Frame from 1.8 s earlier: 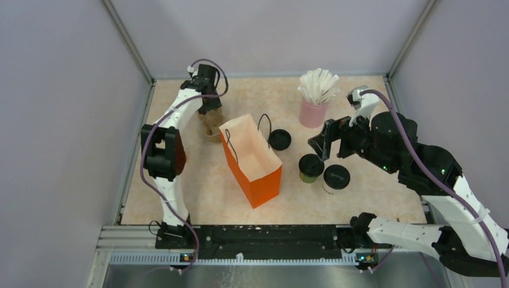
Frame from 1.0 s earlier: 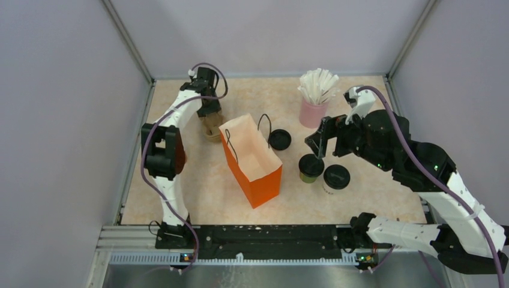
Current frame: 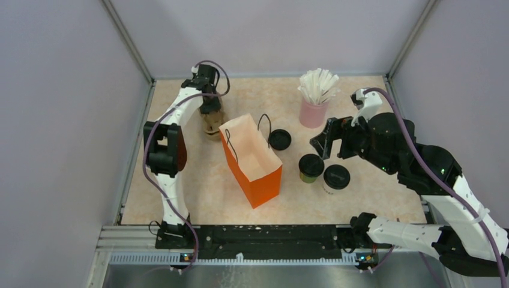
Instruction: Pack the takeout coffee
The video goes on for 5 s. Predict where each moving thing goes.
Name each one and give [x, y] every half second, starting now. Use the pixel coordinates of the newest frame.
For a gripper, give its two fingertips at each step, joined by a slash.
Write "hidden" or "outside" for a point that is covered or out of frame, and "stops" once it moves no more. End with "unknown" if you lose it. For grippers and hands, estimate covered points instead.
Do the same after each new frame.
brown cardboard cup carrier: [212, 116] [216, 98] [219, 79] [235, 82] [238, 100] [244, 111] [254, 113] [261, 117] [260, 129] [257, 137] [256, 143]
robot's left gripper: [208, 112]/[216, 110] [209, 108]/[216, 106] [210, 81]/[218, 78] [239, 87]/[246, 81] [230, 106]/[236, 100] [239, 113]/[243, 106] [239, 117]/[244, 111] [258, 116]/[265, 110] [256, 132]/[262, 126] [251, 137]/[258, 131] [254, 142]/[262, 136]
robot's right gripper: [311, 139]/[336, 133] [312, 139]/[336, 133] [309, 144]/[333, 137] [296, 144]/[318, 135] [267, 133]/[283, 124] [262, 122]/[269, 119] [269, 116]/[269, 116] [274, 116]/[274, 116] [278, 119]/[278, 119] stops

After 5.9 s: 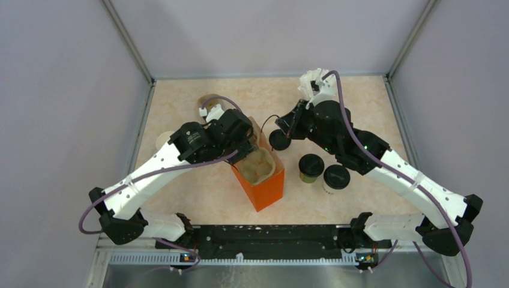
brown cardboard cup carrier: [254, 155] [255, 158] [253, 160] [250, 163] [248, 164] [248, 167] [248, 167] [248, 167] [248, 167] [254, 171] [258, 175]
robot's left gripper: [247, 153]/[254, 148] [249, 156]/[257, 151] [246, 159]/[256, 153] [248, 150]/[266, 139] [248, 133]/[264, 122] [206, 127]/[226, 117] [188, 100]/[217, 96] [207, 114]/[229, 115] [221, 127]/[232, 129] [229, 140]/[229, 140] [230, 142]/[231, 141]
robot's right gripper: [277, 120]/[277, 120] [272, 123]/[272, 123] [270, 125]/[270, 125] [271, 130]/[271, 130] [273, 133]/[273, 133] [264, 133]/[278, 127] [286, 141]/[302, 136] [301, 146]/[316, 143] [302, 145]/[319, 141] [315, 138]/[336, 140] [321, 156]/[344, 159]

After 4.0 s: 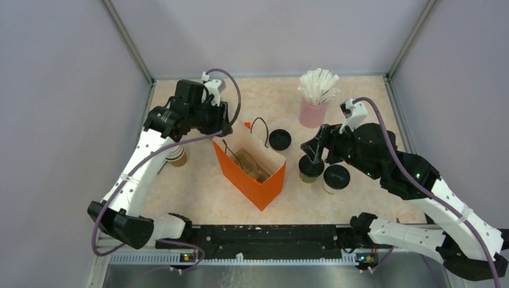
orange paper bag: [250, 165] [254, 169] [258, 172] [258, 171] [258, 171] [258, 171] [258, 171] [258, 171] [259, 171] [258, 169] [257, 164]
brown cardboard cup carrier: [248, 167] [254, 171] [258, 175] [258, 174] [258, 173] [258, 173] [258, 173] [258, 173] [259, 173] [259, 172] [258, 168]
white coffee cup with black lid: [336, 179] [336, 179] [336, 179] [336, 179] [336, 179] [336, 178] [336, 177] [337, 168] [332, 138] [313, 120] [287, 127]
robot's left gripper: [222, 128]/[232, 130] [229, 140]/[229, 140] [230, 141]/[232, 141] [216, 139]/[236, 134] [211, 143]/[232, 142] [214, 143]/[232, 146] [218, 143]/[234, 146] [223, 141]/[236, 145] [228, 140]/[238, 144] [235, 143]/[236, 143] [233, 132]/[233, 132]
robot's right gripper: [302, 144]/[319, 141] [316, 139]/[337, 140] [321, 157]/[345, 160] [326, 172]/[351, 180] [328, 173]/[352, 180] [328, 172]/[349, 177] [328, 170]/[350, 175] [330, 170]/[350, 175] [333, 135]/[354, 137] [313, 117]/[329, 113] [282, 142]/[292, 129]

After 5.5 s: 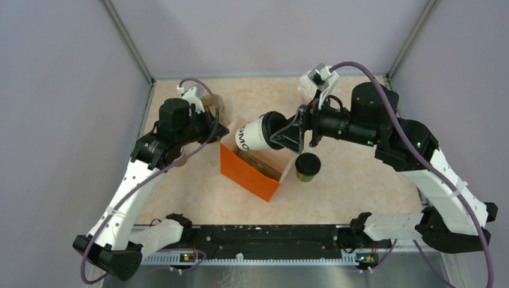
orange paper bag: [255, 160] [258, 165] [260, 170] [260, 170] [256, 167] [251, 170] [250, 174] [252, 171] [259, 167] stops
white coffee cup with black lid: [262, 133] [266, 141] [270, 149] [270, 151] hidden hidden hidden hidden hidden hidden hidden
robot's left gripper: [228, 130]/[228, 130] [228, 140]/[234, 138] [225, 141]/[237, 140] [239, 138]/[239, 138] [232, 135]/[233, 135] [215, 143]/[231, 147] [217, 157]/[230, 159] [227, 152]/[227, 152] [225, 153]/[232, 156] [219, 170]/[231, 173] [228, 169]/[230, 169]
robot's right gripper: [272, 136]/[285, 123] [271, 148]/[286, 133] [269, 156]/[282, 137] [266, 155]/[275, 134] [267, 167]/[274, 145] [262, 187]/[265, 164] [264, 193]/[266, 170] [262, 185]/[265, 162] [259, 182]/[262, 161] [263, 184]/[265, 163] [274, 185]/[274, 165]

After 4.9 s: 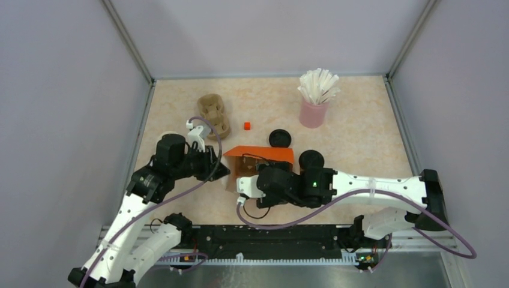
orange paper bag: [258, 168] [259, 158] [258, 158] [260, 156] [260, 154] [260, 152] [260, 150] [259, 149] stops
brown cardboard cup carrier: [258, 165] [259, 154] [258, 154] [260, 152] [260, 150] [260, 148] [260, 146] [258, 144] stops
robot's right gripper: [273, 188]/[273, 167] [271, 171]/[272, 151] [263, 170]/[262, 151] [267, 167]/[266, 148] [270, 166]/[267, 148] [274, 160]/[271, 142] [274, 160]/[271, 142] [271, 152]/[268, 134] stops

